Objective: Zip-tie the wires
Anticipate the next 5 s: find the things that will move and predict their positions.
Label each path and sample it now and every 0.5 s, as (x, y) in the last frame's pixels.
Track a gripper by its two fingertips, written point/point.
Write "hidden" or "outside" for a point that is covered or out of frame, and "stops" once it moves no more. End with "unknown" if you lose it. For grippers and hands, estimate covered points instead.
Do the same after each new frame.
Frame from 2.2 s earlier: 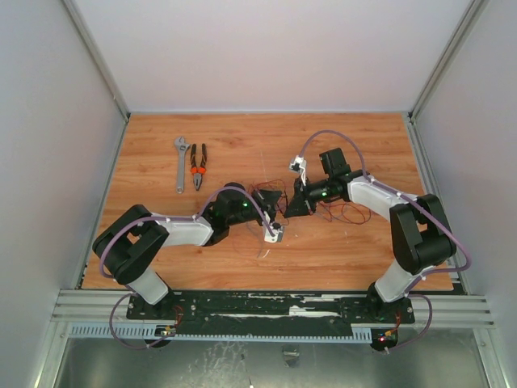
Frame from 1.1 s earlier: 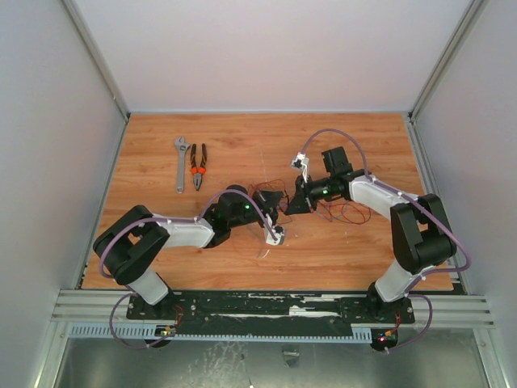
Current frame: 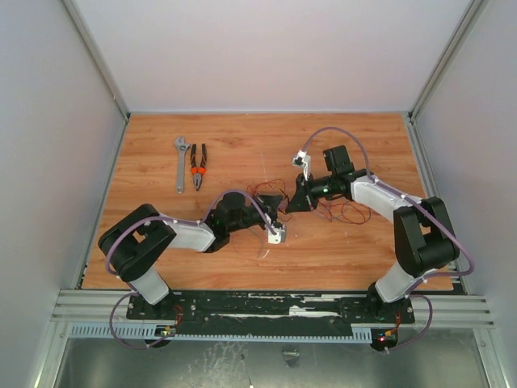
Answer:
right gripper: (285, 210)/(287, 213) (286, 210)/(288, 213) (288, 212)/(291, 215) (291, 208)/(295, 211) (289, 204)/(294, 207) (287, 202)/(290, 205) (287, 202)/(288, 205) (286, 203)/(288, 205) (285, 202)/(287, 204) (284, 193)/(286, 196) (283, 184)/(284, 186)

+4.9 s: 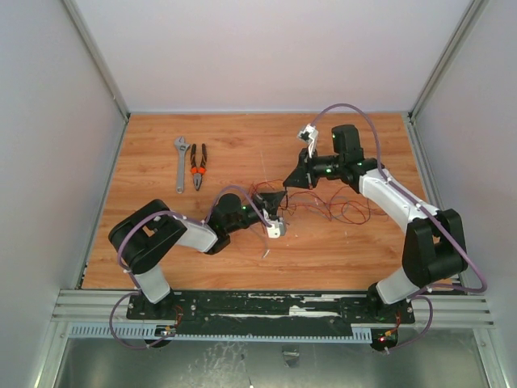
black zip tie: (286, 199) (285, 199) (287, 199) (286, 196) (286, 193) (286, 191) (287, 191) (286, 189) (282, 182) (280, 171) (281, 170)
left gripper: (286, 192)/(281, 209) (281, 194)/(283, 207) (253, 184)/(269, 208) (263, 186)/(276, 204) (273, 188)/(283, 200) (280, 189)/(287, 195) (283, 187)/(286, 190) stops
right gripper: (283, 183)/(284, 186) (282, 185)/(284, 188) (283, 185)/(284, 188) (282, 182)/(284, 185) (281, 180)/(283, 182) (281, 178)/(283, 180) (280, 179)/(282, 181) (280, 177)/(281, 179) (278, 164)/(280, 166) (278, 147)/(280, 149) (281, 146)/(285, 150)

